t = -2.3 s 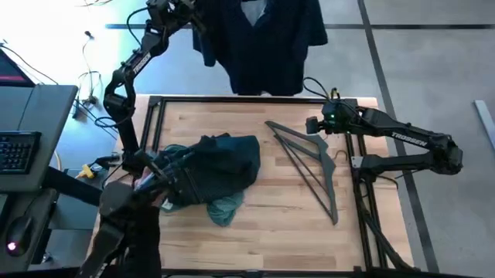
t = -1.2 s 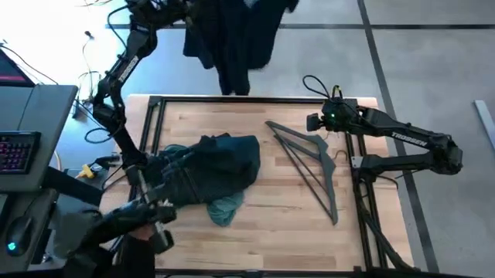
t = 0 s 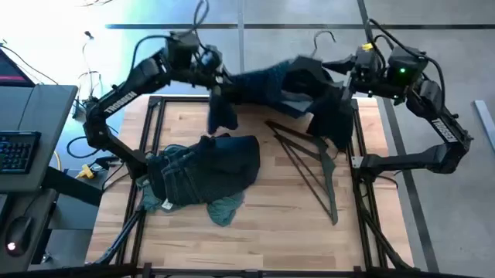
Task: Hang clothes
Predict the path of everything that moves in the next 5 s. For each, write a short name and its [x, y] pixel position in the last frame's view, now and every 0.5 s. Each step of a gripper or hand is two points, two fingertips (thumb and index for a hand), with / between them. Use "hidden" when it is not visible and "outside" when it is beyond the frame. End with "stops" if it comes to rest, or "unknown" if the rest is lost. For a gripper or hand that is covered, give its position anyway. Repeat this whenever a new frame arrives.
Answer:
navy dotted shirt: [288, 94] [309, 108] [261, 156] [271, 156] stops
gray hanger: [303, 82] [331, 86] [283, 151] [295, 148] [300, 146] [301, 146] [301, 145] [296, 140] [290, 135] [287, 137] [284, 141]
left gripper: [235, 86]/[234, 90] [241, 87]/[240, 91] [235, 86]/[235, 90] [238, 102]/[237, 106] [247, 114]/[244, 119] [259, 124]/[253, 129] [271, 133]/[263, 139] [273, 131]/[265, 138] [275, 130]/[267, 136] [271, 124]/[263, 130] [265, 117]/[257, 122]
right gripper: [322, 64]/[323, 67] [336, 53]/[345, 71] [306, 67]/[306, 70] [309, 123]/[313, 129] [310, 146]/[314, 153] [309, 147]/[312, 152] [307, 148]/[310, 151] [304, 143]/[306, 147] [300, 139]/[302, 143] stops

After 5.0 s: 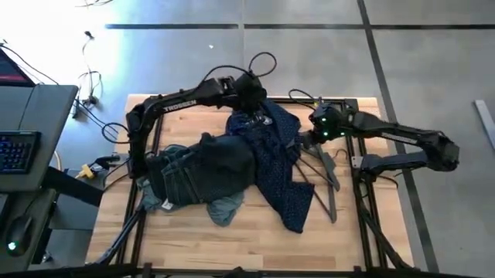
navy dotted shirt: [275, 158] [273, 157] [272, 158] [271, 159] [270, 160] [270, 161] [275, 152] [281, 141] [279, 145] [278, 149] [288, 146]
gray hanger: [284, 141] [281, 139] [279, 139] [278, 140] [277, 140] [277, 141] [278, 131] [280, 118] [279, 125] [278, 130] [287, 129]
left gripper: [265, 117]/[257, 122] [267, 130]/[260, 136] [267, 130]/[260, 135] [266, 126]/[259, 131] [265, 123]/[258, 127] [266, 128]/[259, 133] [262, 120]/[256, 124] [256, 107]/[251, 110] [253, 111]/[247, 114] [255, 128]/[249, 131] [241, 127]/[236, 130]
right gripper: [298, 138]/[300, 142] [291, 136]/[294, 140] [291, 135]/[293, 139] [291, 134]/[294, 138] [292, 134]/[295, 138] [292, 132]/[295, 136] [293, 117]/[295, 121] [294, 99]/[295, 102] [287, 108]/[289, 111] [282, 116]/[284, 119] [304, 109]/[305, 112]

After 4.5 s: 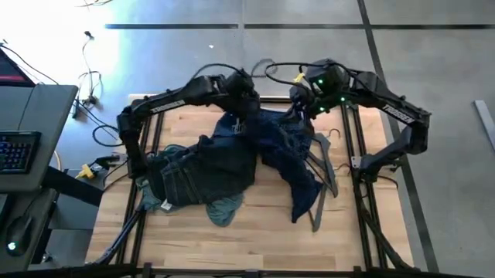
navy dotted shirt: [278, 149] [288, 146] [286, 148] [286, 150] [286, 151] [286, 151] [282, 148] [283, 148] [281, 147] [243, 137] [218, 138]
gray hanger: [278, 130] [287, 129] [288, 124] [283, 131] [283, 134] [284, 134] [259, 111] [217, 66] [210, 60] [191, 35] [185, 26]
left gripper: [255, 128]/[249, 131] [241, 127]/[236, 130] [235, 111]/[229, 116] [254, 105]/[243, 114] [258, 128]/[249, 134] [255, 129]/[250, 132] [227, 114]/[224, 117] [195, 78]/[193, 82] [188, 75]/[186, 79] [173, 54]/[174, 58] [169, 47]/[170, 51]
right gripper: [282, 116]/[284, 119] [304, 109]/[305, 112] [313, 107]/[315, 110] [301, 113]/[302, 116] [296, 114]/[298, 117] [314, 96]/[313, 105] [316, 125]/[325, 136] [292, 151]/[300, 160] [283, 153]/[288, 157] [241, 128]/[244, 132] [217, 116]/[221, 121]

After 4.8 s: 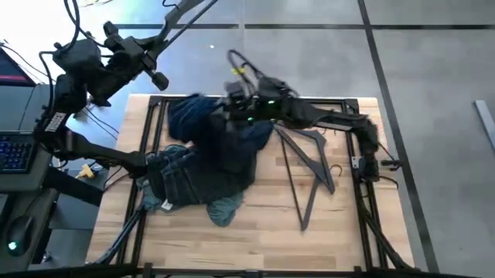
navy dotted shirt: [220, 131] [215, 149] [212, 163] stops
gray hanger: [179, 19] [192, 37] [207, 56] [227, 60] [244, 57] [251, 40] [257, 30] [257, 16] hidden hidden hidden
left gripper: [165, 42]/[167, 46] [175, 55]/[175, 59] [188, 69]/[187, 73] [211, 72]/[210, 75] [228, 69]/[227, 72] [222, 56]/[221, 60] [222, 47]/[222, 51] [217, 27]/[219, 31] outside outside outside
right gripper: [215, 113]/[217, 117] [220, 121]/[227, 128] [229, 122]/[241, 131] [254, 84]/[262, 93] [277, 47]/[281, 54] [289, 38]/[292, 42] [298, 32]/[301, 35] [311, 23]/[314, 26] [315, 18]/[321, 17] [311, 18]/[321, 10] [310, 18]/[323, 5]
hand on the left: outside outside outside outside outside outside [170, 273]/[161, 269] [158, 257]/[152, 246] [153, 229]/[148, 214] [157, 200]/[152, 186] [159, 178]/[153, 164]
hand on the right: outside outside outside outside [322, 276]/[339, 271] [328, 264]/[344, 256] [338, 258]/[353, 248] [355, 265]/[371, 255] outside outside outside

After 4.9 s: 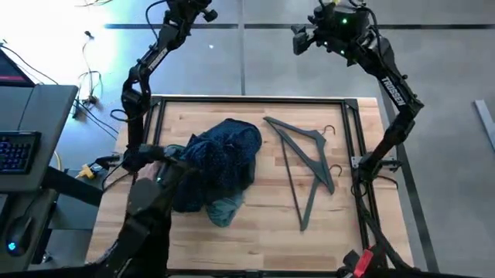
gray hanger: [308, 147] [308, 147] [308, 147] [308, 147] [308, 147] [308, 147] [307, 142] [296, 100] [286, 65] [283, 57] [278, 43]
left gripper: outside outside outside outside outside [216, 15]/[206, 0] [221, 19]/[210, 4] [240, 40]/[233, 27] [252, 55]/[249, 43] [253, 50]/[250, 43] [248, 40]/[246, 36]
right gripper: [309, 18]/[322, 4] [314, 21]/[328, 7] [320, 24]/[335, 11] [318, 40]/[331, 35] [311, 66]/[321, 73] [310, 119]/[317, 130] [312, 134]/[316, 139] [303, 91]/[306, 91] [295, 56]/[298, 54] [293, 49]/[297, 47] [296, 40]/[304, 36]
hand on the left: [161, 178]/[155, 163] [153, 181]/[145, 166] [145, 184]/[135, 170] [137, 196]/[126, 182] [127, 213]/[118, 199] [156, 257]/[135, 228] [171, 266]/[147, 232] [196, 264]/[182, 233] [211, 259]/[207, 231] [204, 249]/[206, 226] [191, 236]/[199, 217]

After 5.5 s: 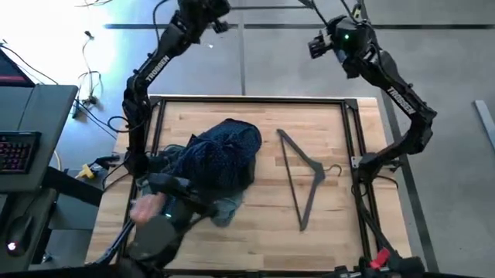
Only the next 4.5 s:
gray hanger: [261, 1] hidden [238, 0] [241, 0] hidden [251, 0] [249, 0] hidden [249, 0] [249, 0]
gray hanger: [305, 177] [305, 177] [305, 177] [305, 177] [305, 177] [305, 177] [305, 177] [304, 175] [299, 163] [295, 149]
left gripper: [224, 2]/[220, 0] outside outside outside outside outside [226, 17]/[215, 1] [227, 15]/[216, 1] [228, 16]/[217, 2] [232, 21]/[222, 5]
right gripper: [321, 20]/[345, 11] [322, 31]/[342, 22] [322, 32]/[341, 23] [320, 36]/[339, 26] [322, 45]/[336, 37] [316, 76]/[323, 83] [309, 160]/[314, 169] [311, 169]/[314, 173] [306, 154]/[310, 158] [304, 140]/[307, 143]
hand on the left: [158, 208]/[162, 195] [130, 199]/[126, 185] [130, 193]/[121, 179] [125, 193]/[113, 181] [107, 212]/[96, 193] [147, 235]/[121, 199] [179, 241]/[155, 207] [183, 239]/[158, 207] [185, 241]/[160, 209] [188, 247]/[166, 214]

